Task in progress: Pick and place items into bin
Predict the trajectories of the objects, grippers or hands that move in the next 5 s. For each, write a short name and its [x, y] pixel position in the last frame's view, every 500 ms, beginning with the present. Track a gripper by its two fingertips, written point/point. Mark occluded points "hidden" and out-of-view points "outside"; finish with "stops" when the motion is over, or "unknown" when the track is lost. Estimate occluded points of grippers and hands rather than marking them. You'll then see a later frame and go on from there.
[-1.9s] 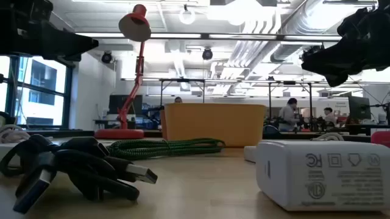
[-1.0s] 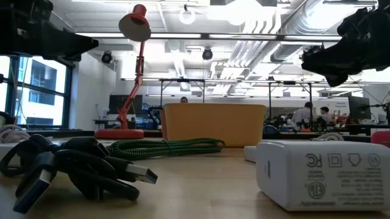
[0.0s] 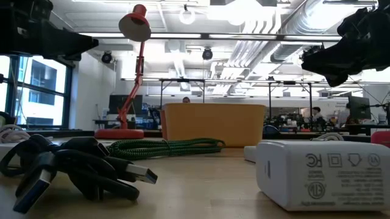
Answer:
robot's left gripper: [99, 32]/[93, 29] [96, 16]/[89, 6] [95, 24]/[89, 12] [109, 27]/[106, 17] [97, 16]/[88, 4] [75, 44]/[64, 31] [65, 34]/[52, 23] [60, 68]/[56, 61] [26, 102]/[24, 98] [26, 120]/[28, 112] [38, 137]/[45, 133]
robot's right gripper: [304, 63]/[301, 67] [304, 63]/[301, 67] [301, 45]/[299, 55] outside/[305, 10] outside [316, 31]/[317, 37] [323, 49]/[326, 56] [307, 48]/[309, 54] [308, 37]/[310, 44] [312, 36]/[313, 42] [312, 36]/[313, 42]

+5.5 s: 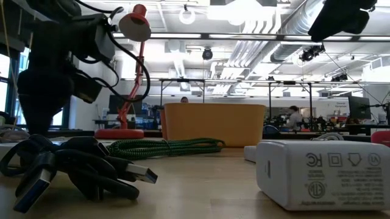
pale pink coiled cable: [23, 136] [50, 137] [78, 137] [105, 138] [113, 125] [122, 111] [160, 67] [192, 76] hidden hidden hidden
robot's left gripper: [31, 139]/[31, 139] [40, 138]/[35, 139] [108, 132]/[106, 132] [105, 139]/[101, 139] [107, 135]/[107, 135] [121, 103]/[121, 103] [161, 63]/[161, 63] [195, 73]/[195, 73] [187, 98]/[188, 98] [185, 98]/[188, 97] [200, 62]/[198, 57]
robot's right gripper: [311, 36]/[311, 42] [307, 34]/[309, 40] [302, 36]/[304, 42] [301, 34]/[303, 40] [301, 34]/[303, 40] [301, 34]/[303, 40] [302, 35]/[303, 40] [296, 32]/[297, 37] [287, 36]/[290, 40] [282, 40]/[286, 44] [317, 59]/[321, 64]

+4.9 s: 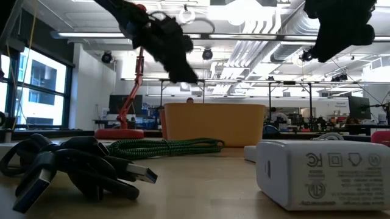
white coiled cable: [329, 139] [329, 139] [329, 139] [330, 139] [333, 140] [341, 141] [343, 141] [342, 136] [336, 123] [303, 85] [258, 60]
robot's left gripper: [199, 74]/[198, 70] [158, 25]/[152, 22] [139, 10]/[135, 8] [143, 8]/[139, 7] [145, 8]/[142, 7] [145, 8]/[143, 6] [146, 7]/[144, 6] [146, 7]/[144, 6] [146, 9]/[144, 7] [147, 9]/[146, 7] [150, 9]/[149, 7]
robot's right gripper: [315, 59]/[319, 63] [310, 89]/[317, 98] [309, 110]/[324, 123] [307, 141]/[329, 152] [329, 143]/[339, 142] [341, 145]/[347, 143] [350, 157]/[356, 156] [345, 147]/[347, 147] [332, 132]/[334, 132] [291, 84]/[293, 86] [249, 57]/[250, 60]

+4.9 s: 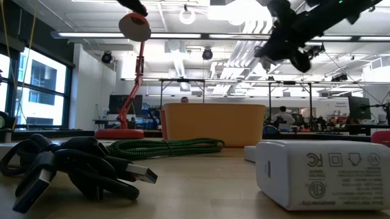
white coiled cable: [264, 58] [233, 68] [201, 84] [185, 102] hidden hidden hidden hidden hidden hidden hidden
robot's left gripper: [148, 8]/[147, 7] [150, 20]/[149, 19] [154, 20]/[154, 18] [154, 18]/[154, 16] [154, 18]/[153, 16] [146, 17]/[143, 15] [145, 17]/[142, 13] [154, 20]/[150, 12] [160, 63]/[159, 54] [187, 92]/[193, 78] [175, 115]/[179, 106]
robot's right gripper: [255, 58]/[257, 61] [227, 67]/[229, 70] [194, 80]/[196, 82] [185, 105]/[188, 108] [181, 101]/[187, 106] [201, 53]/[206, 59] [244, 22]/[246, 31] [297, 11]/[291, 25] [316, 16]/[308, 31] [321, 20]/[312, 35] [320, 26]/[312, 40]

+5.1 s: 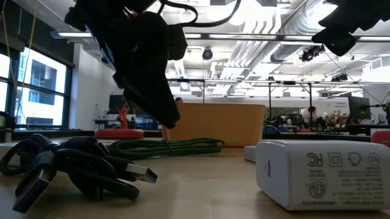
green braided cable: [165, 148] [165, 148] [173, 147] [187, 125] [200, 90] [206, 66] [185, 91] [188, 101] hidden hidden hidden
robot's left gripper: [176, 116]/[180, 108] [174, 140]/[176, 136] [169, 144]/[169, 144] [210, 97]/[210, 97] [226, 34]/[226, 34] [204, 61]/[204, 61] [188, 86]/[189, 86] [190, 97]/[190, 96] [186, 97]/[191, 96] [209, 75]/[212, 71] [173, 40]/[167, 36]
robot's right gripper: [319, 27]/[312, 41] [320, 29]/[312, 43] [321, 31]/[314, 45] [322, 34]/[315, 47] [320, 35]/[314, 48] [310, 39]/[308, 51] [305, 42]/[306, 52] stops

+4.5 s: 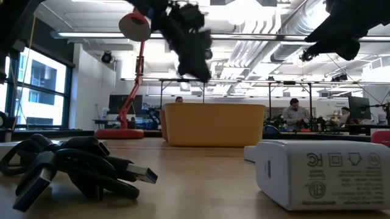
black USB cable bundle: [73, 170] [73, 170] [73, 170] [73, 170] [73, 170] [73, 170] [71, 171] [76, 168] [138, 134] [219, 62] [231, 54]
robot's left gripper: [209, 75]/[212, 71] [173, 40]/[167, 36] outside outside [111, 33]/[86, 26] [100, 70]/[73, 66] [66, 138]/[30, 137] [69, 148]/[37, 148] [130, 122]/[126, 121] [253, 32]/[253, 31] [221, 58]/[222, 58]
robot's right gripper: [306, 43]/[306, 53] [306, 43]/[306, 53] [307, 43]/[307, 53] [312, 41]/[309, 52] [314, 40]/[311, 51] [314, 40]/[311, 52] [315, 43]/[312, 54] stops

